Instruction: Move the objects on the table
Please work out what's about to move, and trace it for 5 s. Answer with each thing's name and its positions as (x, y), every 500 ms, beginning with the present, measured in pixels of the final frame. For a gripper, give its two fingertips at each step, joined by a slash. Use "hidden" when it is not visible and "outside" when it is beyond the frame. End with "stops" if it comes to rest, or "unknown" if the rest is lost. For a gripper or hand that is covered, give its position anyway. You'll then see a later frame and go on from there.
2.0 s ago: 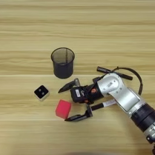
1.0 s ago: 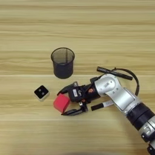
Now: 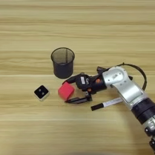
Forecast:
red cube: (66, 91) (79, 84) (86, 81) (88, 82) (90, 82) stops
black robot gripper: (62, 84)/(64, 102) (76, 77)/(77, 93) (84, 74)/(83, 91) (86, 75)/(85, 91) (88, 75)/(87, 91) (89, 74)/(87, 91) (88, 72)/(87, 91) (88, 70)/(86, 92) (86, 70)/(85, 92) (85, 58)/(82, 81) (85, 47)/(81, 72)

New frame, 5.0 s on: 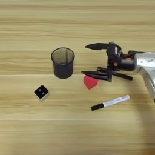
black robot gripper: (85, 47)/(81, 72) (81, 42)/(77, 69) (63, 50)/(62, 80) (42, 64)/(42, 96) (38, 72)/(35, 101) (45, 76)/(40, 100) (43, 78)/(38, 101) (39, 80)/(34, 104) (42, 83)/(38, 107) (41, 84)/(37, 106) (40, 86)/(37, 104)

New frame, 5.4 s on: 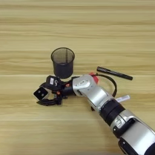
red cube: (91, 81) hidden hidden (91, 81) (91, 81) (91, 82) (92, 80) (90, 78) (90, 77) (90, 75) (90, 75)
small black and clear earring box: (41, 94) (42, 88) (50, 79) (63, 68) (75, 70) (77, 87) (74, 94) (72, 93) (72, 94) stops
black robot gripper: (39, 86)/(36, 102) (40, 80)/(38, 97) (47, 72)/(45, 88) (59, 62)/(58, 77) (72, 62)/(70, 78) (74, 79)/(74, 95) (71, 87)/(71, 103) (69, 86)/(70, 102) (69, 85)/(69, 104) (69, 84)/(69, 107) (70, 70)/(69, 94)

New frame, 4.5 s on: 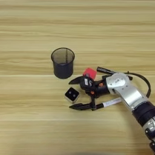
black robot gripper: (69, 84)/(69, 107) (70, 70)/(69, 94) (74, 48)/(68, 71) (86, 33)/(78, 55) (101, 24)/(92, 43) (112, 30)/(104, 50) (114, 41)/(108, 61) (114, 53)/(109, 72) (115, 62)/(111, 79) (114, 68)/(112, 80) (114, 73)/(113, 80)

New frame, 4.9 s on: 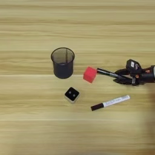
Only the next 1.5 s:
black marker: (115, 75) (115, 75) (110, 69) (108, 66)
black robot gripper: (114, 73)/(113, 80) (114, 73)/(113, 77) (110, 67)/(110, 72) (108, 64)/(108, 69)

